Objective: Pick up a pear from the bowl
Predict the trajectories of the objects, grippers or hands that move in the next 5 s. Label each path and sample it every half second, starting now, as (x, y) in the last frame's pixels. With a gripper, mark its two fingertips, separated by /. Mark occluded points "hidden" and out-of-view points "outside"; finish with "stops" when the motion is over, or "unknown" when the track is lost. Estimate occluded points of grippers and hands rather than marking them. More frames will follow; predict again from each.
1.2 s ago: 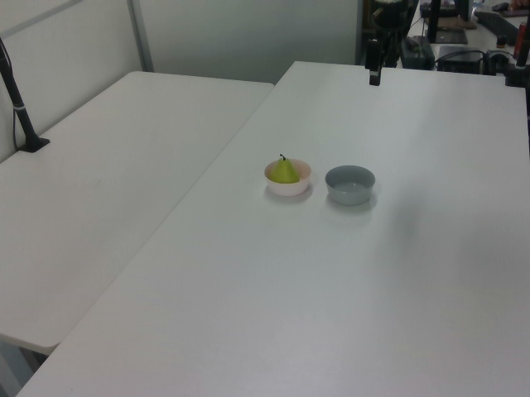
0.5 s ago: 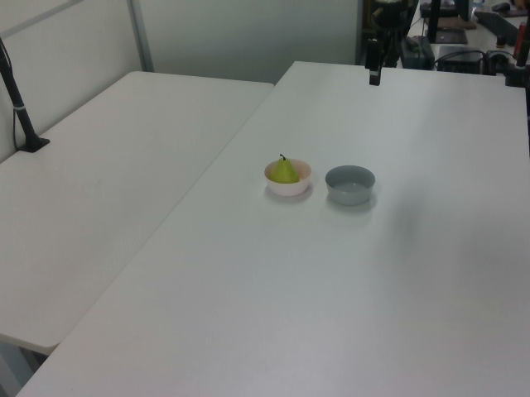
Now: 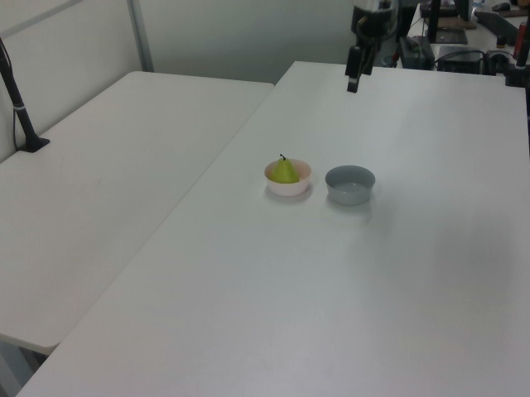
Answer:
green pear: (285, 173) (285, 173) (285, 173) (285, 173) (285, 173) (285, 173) (282, 169) (283, 150) (294, 131) (306, 123) (305, 135)
gripper: (366, 75)/(352, 91) (334, 106)/(321, 123) (305, 134)/(293, 152) (293, 152)/(281, 170) (290, 158)/(278, 176) (288, 165)/(279, 179) (286, 164)/(278, 177) (284, 139)/(275, 152) (302, 116)/(291, 127) (311, 115)/(299, 126) (311, 125)/(300, 136)

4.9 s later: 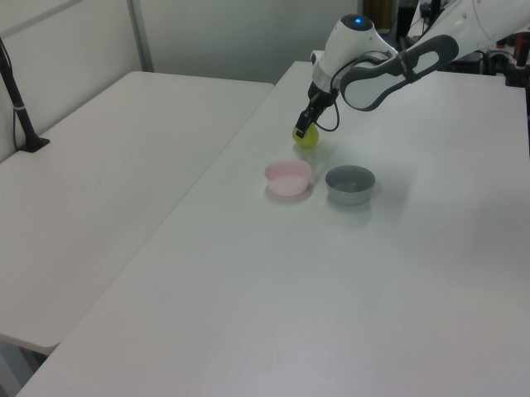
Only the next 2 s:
gripper: (311, 125)/(300, 136) (312, 116)/(297, 131) (321, 100)/(306, 117) (354, 82)/(340, 101) (388, 62)/(372, 77)

